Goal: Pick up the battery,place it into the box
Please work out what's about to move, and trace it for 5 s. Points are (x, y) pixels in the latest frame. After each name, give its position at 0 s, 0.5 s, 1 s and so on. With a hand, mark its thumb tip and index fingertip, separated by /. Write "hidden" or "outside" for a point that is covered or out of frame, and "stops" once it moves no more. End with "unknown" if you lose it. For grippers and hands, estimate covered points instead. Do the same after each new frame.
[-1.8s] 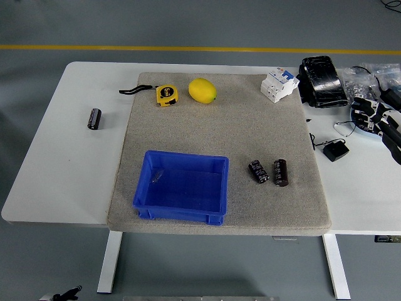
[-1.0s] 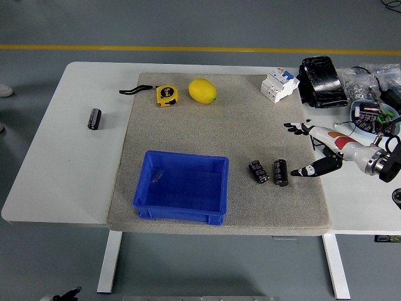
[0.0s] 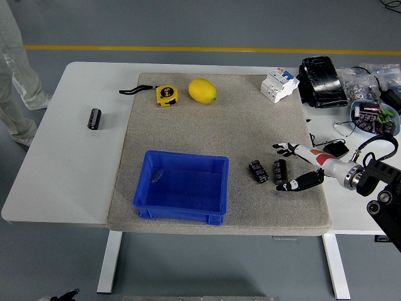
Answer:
black cylindrical battery: (281, 172) (282, 173) (284, 172) (285, 167) (253, 160) (214, 163) (206, 187) (203, 193) stops
right robot hand: (276, 188)/(273, 146) (277, 189)/(274, 155) (281, 186)/(279, 158) (281, 182)/(280, 154) (252, 176)/(247, 146) (216, 181)/(205, 148) (213, 192)/(191, 146) (248, 184)/(224, 136) (261, 194)/(237, 156) (263, 191)/(241, 160) (264, 186)/(251, 161)

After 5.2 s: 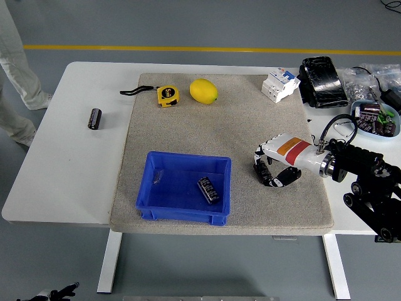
black cylindrical battery: (209, 191) (203, 193) (206, 191) (200, 194) stops
black cylindrical battery: (263, 172) (264, 152) (231, 146) (207, 183) (212, 189) stops
right robot hand: (264, 184)/(256, 162) (265, 164)/(258, 142) (234, 158)/(221, 132) (211, 185)/(182, 147) (235, 159)/(209, 110) (297, 113)/(301, 65) (367, 97)/(374, 61) (391, 116)/(385, 95) (394, 147)/(378, 110) stops

